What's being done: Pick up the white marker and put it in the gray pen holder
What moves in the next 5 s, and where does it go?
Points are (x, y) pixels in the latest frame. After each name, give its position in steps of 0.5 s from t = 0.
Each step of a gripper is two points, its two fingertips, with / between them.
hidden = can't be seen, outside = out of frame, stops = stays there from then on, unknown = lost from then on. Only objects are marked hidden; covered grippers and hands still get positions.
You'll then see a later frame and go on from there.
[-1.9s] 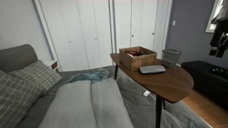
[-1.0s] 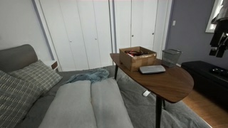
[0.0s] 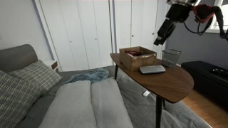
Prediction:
gripper: (161, 44)/(156, 45) (160, 44)/(155, 45) (162, 40)/(157, 39) (165, 36)/(159, 36) (168, 35)/(161, 36) (164, 42)/(156, 43) (163, 40)/(154, 42) (163, 41)/(155, 42) (155, 40)/(147, 42) (146, 44)/(139, 45) (146, 44)/(139, 45)

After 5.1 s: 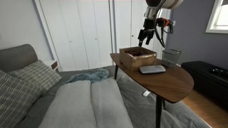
gripper: (147, 45)/(140, 46) (148, 51)/(142, 53) (148, 54)/(140, 56) (147, 57)/(140, 58) (150, 57)/(143, 59) (151, 59)/(146, 62) (148, 60)/(146, 61) (143, 52)/(143, 52) (143, 51)/(139, 53) (144, 55)/(137, 57) (149, 58)/(142, 59)

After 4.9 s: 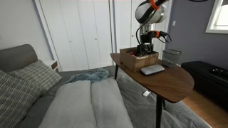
white marker: hidden hidden hidden (135, 55) (133, 50) (131, 46) (141, 42) (158, 37) (174, 34) (178, 44) (173, 57)
gripper: (149, 58)/(142, 59) (144, 59)/(137, 61) (141, 63)/(139, 63) (141, 57)/(140, 57) (138, 46)/(136, 46) (136, 41)/(135, 41) (143, 37)/(142, 37) (158, 26)/(156, 26) (185, 26)/(183, 26) (188, 33)/(186, 33) (183, 35)/(176, 36)

